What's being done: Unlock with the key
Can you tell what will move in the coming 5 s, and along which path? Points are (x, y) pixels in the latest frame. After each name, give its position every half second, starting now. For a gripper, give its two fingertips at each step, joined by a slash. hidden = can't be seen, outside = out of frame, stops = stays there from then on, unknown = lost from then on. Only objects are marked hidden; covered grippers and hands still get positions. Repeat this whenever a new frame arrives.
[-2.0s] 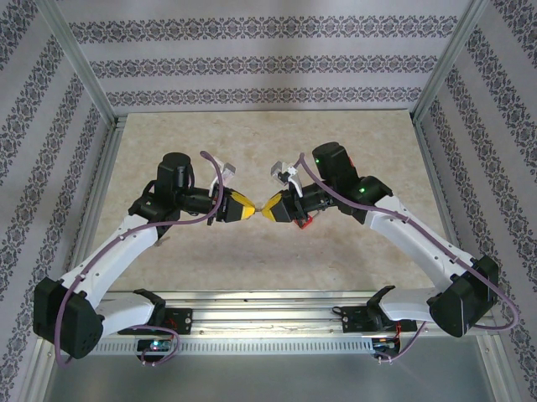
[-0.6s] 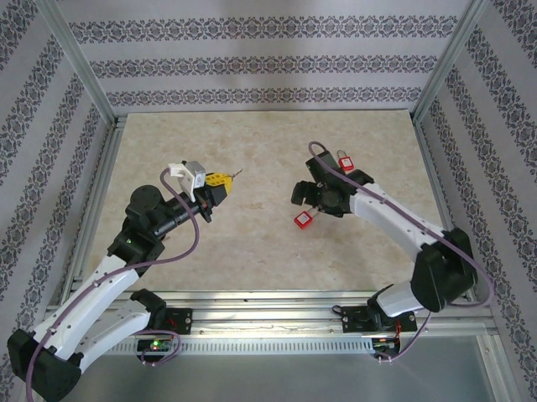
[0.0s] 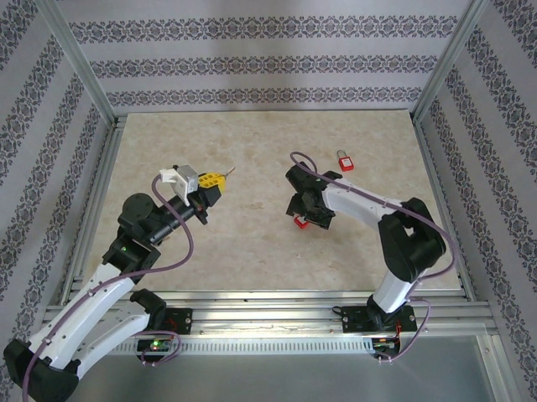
small silver key: (227, 173) (222, 174) (230, 176) (237, 171) (238, 153) (236, 144) stops
red padlock: (305, 219) (305, 219) hidden hidden (266, 104) (253, 109) (252, 107) (248, 110) (246, 115) stops
robot's left gripper: (223, 178)/(223, 178) (218, 178)/(218, 178) (218, 179)/(218, 179) (237, 179)/(237, 180) (234, 155)/(234, 155) (234, 151)/(234, 151) stops
robot's right gripper: (297, 213)/(319, 222) (294, 216)/(311, 224) (300, 218)/(306, 221) (284, 158)/(290, 161) (257, 116)/(263, 120) (244, 119)/(250, 123) (245, 116)/(250, 119) (239, 120)/(244, 123) (236, 124)/(242, 127) stops

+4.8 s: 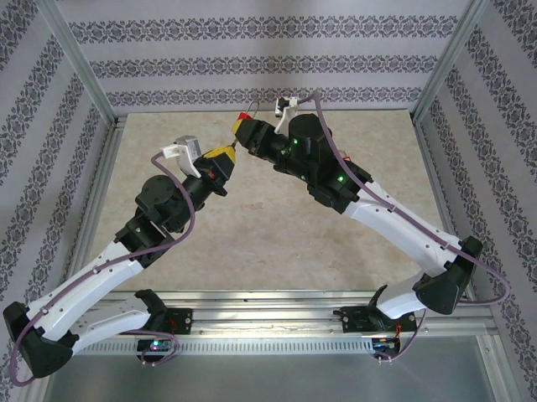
small silver key: (235, 143) (235, 142) (235, 142) (235, 143) (238, 139) (241, 140) (241, 151) (242, 163) (242, 174) (239, 177) (237, 178)
red padlock: (247, 116) (247, 116) (246, 121) (245, 125) (248, 123) (250, 125) (251, 137) (253, 149) (251, 160) (247, 163) (244, 164)
robot's left gripper: (231, 149)/(231, 149) (232, 149)/(233, 149) (233, 149)/(233, 149) (230, 150)/(230, 150) (237, 142)/(238, 142) (241, 142)/(241, 142) (242, 155)/(242, 155) (244, 165)/(244, 165) (255, 180)/(255, 180) (251, 179)/(259, 194) (221, 172)/(242, 194)
robot's right gripper: (236, 127)/(241, 130) (236, 127)/(241, 131) (236, 127)/(241, 131) (235, 130)/(239, 135) (236, 131)/(240, 136) (239, 130)/(244, 135) (240, 144)/(244, 149) (242, 153)/(247, 159) (242, 165)/(246, 170) (238, 166)/(243, 171) (237, 167)/(241, 173)

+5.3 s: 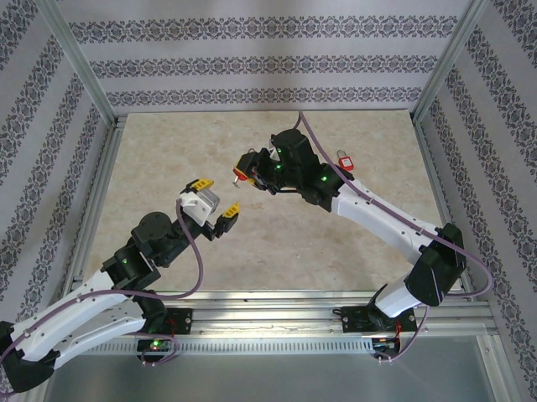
small silver key: (237, 178) (237, 179) (237, 179) (237, 180) hidden hidden hidden (233, 184) (232, 188) stops
robot's left gripper: (214, 184)/(237, 203) (224, 192)/(239, 201) (235, 180)/(244, 186) (235, 179)/(239, 182) (237, 179)/(239, 181) (236, 181)/(237, 183) (235, 184)/(236, 185) (234, 185)/(234, 186) (224, 179)/(231, 194) (209, 181)/(232, 201) (223, 185)/(243, 190)

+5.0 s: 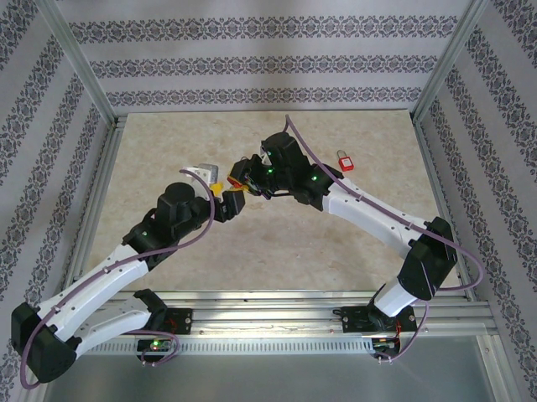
small silver key: (232, 188) (232, 184) (230, 184) (230, 187) (230, 190) (231, 196) (233, 206) (239, 219) (262, 243) (276, 257) (277, 257)
red padlock: (238, 173) (240, 168) (237, 169) (238, 172) (238, 176) (239, 182) (241, 192) (246, 206) (266, 232) (278, 246) (280, 246)
robot's left gripper: (223, 185)/(243, 190) (230, 181)/(243, 183) (230, 184)/(242, 186) (228, 185)/(240, 188) (230, 181)/(237, 183) (226, 192)/(241, 196) (233, 197)/(237, 198) (217, 215)/(241, 216) (201, 209)/(226, 208) stops
robot's right gripper: (231, 176)/(236, 180) (232, 173)/(237, 178) (230, 172)/(235, 177) (227, 173)/(232, 178) (226, 171)/(231, 176) (230, 187)/(235, 192) (229, 191)/(234, 195) (240, 211)/(246, 215) (273, 246)/(280, 247) (269, 249)/(287, 251) (273, 243)/(289, 246)

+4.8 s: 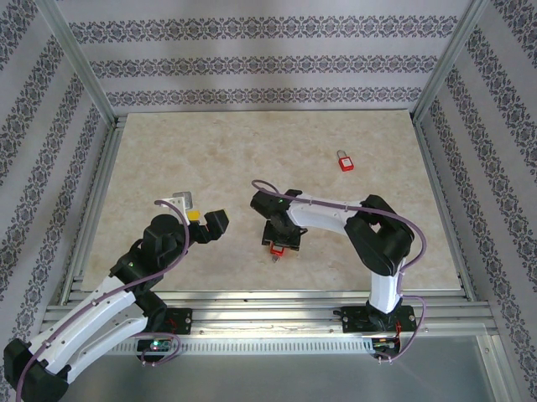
small silver key: (276, 257) (279, 258) (273, 227) (262, 205) (260, 204) hidden hidden hidden hidden hidden hidden
red padlock: (279, 245) (281, 246) (278, 214) (269, 194) (266, 194) (263, 195) (259, 196) (257, 199) (257, 205) stops
robot's left gripper: (200, 212)/(225, 211) (200, 212)/(225, 212) (227, 215)/(250, 220) (258, 202)/(277, 208) (263, 202)/(274, 205) (262, 202)/(266, 203) (258, 202)/(262, 203) (251, 214)/(256, 216) (254, 215)/(257, 218) stops
robot's right gripper: (272, 244)/(289, 247) (276, 244)/(285, 246) (273, 201)/(279, 204) (264, 193)/(270, 197) (260, 192)/(266, 196) (256, 192)/(261, 196) (251, 194)/(266, 205) (267, 186)/(285, 191) (268, 198)/(276, 196) (266, 197)/(271, 195) (270, 200)/(271, 200)

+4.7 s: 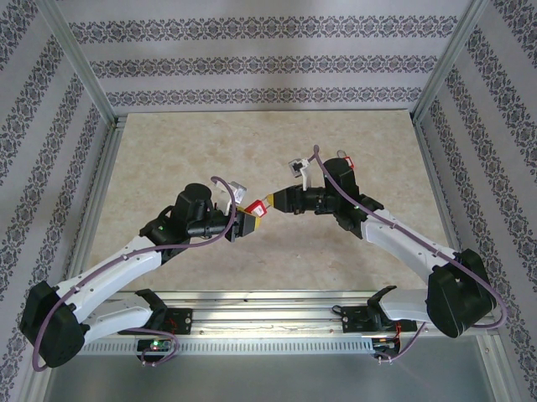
robot's left gripper: (255, 217)/(259, 219) (256, 216)/(260, 218) (256, 214)/(259, 217) (252, 216)/(255, 219) (253, 223)/(256, 226) (253, 222)/(257, 225) (248, 209)/(252, 212) (251, 210)/(255, 213) (250, 210)/(254, 214) (250, 209)/(254, 213) (229, 199)/(253, 217)
robot's right gripper: (268, 199)/(272, 197) (272, 198)/(272, 198) (277, 197)/(277, 197) (281, 193)/(281, 193) (279, 193)/(286, 193) (266, 214)/(275, 211) (259, 204)/(274, 212) (251, 194)/(264, 206) (244, 195)/(254, 206) (247, 197)/(253, 204) (258, 194)/(263, 200)

